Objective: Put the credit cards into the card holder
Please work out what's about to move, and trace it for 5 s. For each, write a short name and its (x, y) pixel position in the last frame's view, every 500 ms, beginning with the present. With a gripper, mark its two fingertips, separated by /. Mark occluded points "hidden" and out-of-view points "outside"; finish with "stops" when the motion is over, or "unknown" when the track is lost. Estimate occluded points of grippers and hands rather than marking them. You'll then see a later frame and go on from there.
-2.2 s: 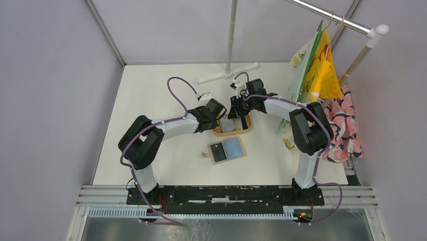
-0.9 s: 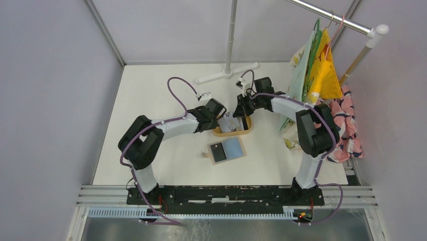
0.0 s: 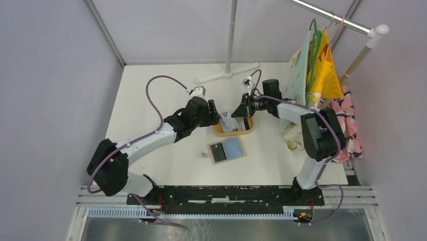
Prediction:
silver credit card: (228, 122) (227, 120) (225, 120) (221, 124) (218, 129) (213, 135) (210, 140) (214, 144) (221, 148) stops
robot's left gripper: (208, 118)/(219, 117) (209, 126)/(220, 129) (210, 123)/(217, 126) (216, 122)/(218, 123) (217, 127)/(217, 127) (205, 126)/(205, 126) (207, 139)/(207, 139) (212, 141)/(212, 141) (220, 144)/(220, 144) (221, 149)/(221, 149) (219, 148)/(219, 148)
robot's right gripper: (232, 115)/(232, 115) (230, 116)/(230, 116) (229, 112)/(229, 112) (222, 119)/(222, 119) (224, 123)/(225, 116) (245, 149)/(245, 132) (248, 151)/(247, 134) (248, 154)/(246, 138) (249, 156)/(245, 141) (250, 156)/(247, 142) (243, 153)/(241, 145)

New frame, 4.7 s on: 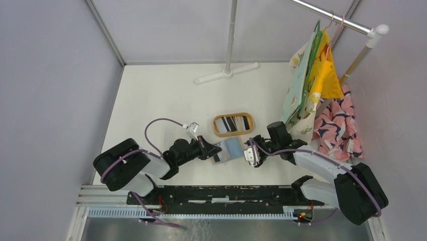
robot's right gripper: (248, 157)/(244, 144) (236, 148)/(236, 144) (235, 148)/(235, 144) (240, 153)/(239, 150) (240, 154)/(239, 151) (237, 153)/(236, 147) (239, 151)/(238, 148) stops

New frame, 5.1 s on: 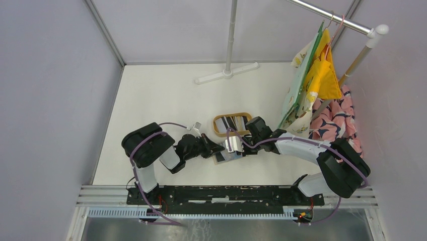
robot's right gripper: (241, 152)/(240, 149) (241, 152)/(240, 148) (241, 153)/(240, 148) (241, 153)/(240, 148) (241, 153)/(240, 148) (241, 153)/(240, 148) (241, 153)/(240, 148) (241, 153)/(240, 148) (240, 153)/(240, 148) (229, 154)/(229, 151) (223, 154)/(223, 153)

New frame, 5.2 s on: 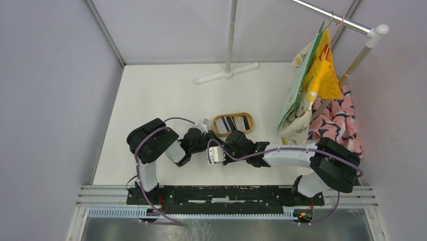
robot's right gripper: (224, 151)/(224, 151) (227, 149)/(227, 149) (232, 146)/(232, 146) (232, 148)/(232, 147) (234, 145)/(234, 144) (234, 145)/(234, 144) (237, 143)/(237, 141) (243, 143)/(243, 141) (247, 154)/(247, 153) (247, 152)/(247, 151) (247, 150)/(247, 149)

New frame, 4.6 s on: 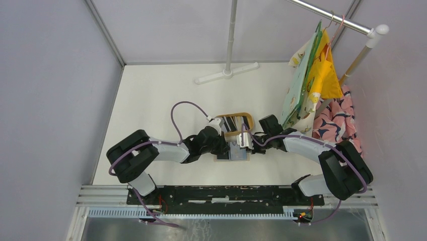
silver credit card: (239, 152) (239, 152) (239, 151) (239, 150) (239, 150) (239, 150) (239, 150) (238, 148) (237, 146) (235, 147) (230, 150)
robot's left gripper: (229, 148)/(229, 148) (232, 146)/(235, 147) (227, 146)/(232, 147) (215, 141)/(222, 143) (212, 144)/(220, 145) (208, 148)/(216, 149) (211, 147)/(217, 148) (214, 148)/(219, 148) (217, 149)/(222, 149) stops
robot's right gripper: (247, 151)/(247, 150) (247, 150)/(247, 149) (245, 147)/(245, 146) (245, 144)/(245, 141) (241, 147)/(243, 140) (240, 147)/(244, 142) (240, 146)/(244, 143) (238, 145)/(241, 143) (236, 146)/(238, 144) (234, 148)/(236, 146) (234, 151)/(235, 149)

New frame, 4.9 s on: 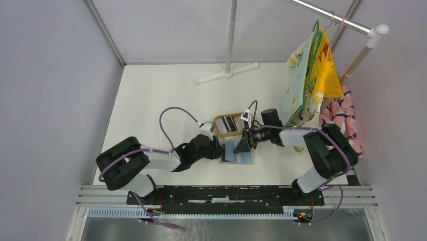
robot's left gripper: (219, 149)/(224, 150) (219, 149)/(224, 150) (221, 150)/(226, 151) (222, 150)/(227, 151) (222, 150)/(227, 151) (222, 150)/(227, 151) (220, 149)/(226, 150) (218, 147)/(222, 148) (220, 151)/(222, 152) (224, 151)/(227, 151) (228, 151)/(230, 151)
robot's right gripper: (234, 152)/(235, 149) (237, 149)/(238, 145) (233, 158)/(232, 147) (234, 163)/(232, 144) (234, 163)/(234, 145) (234, 161)/(235, 142) (235, 159)/(236, 141) stops

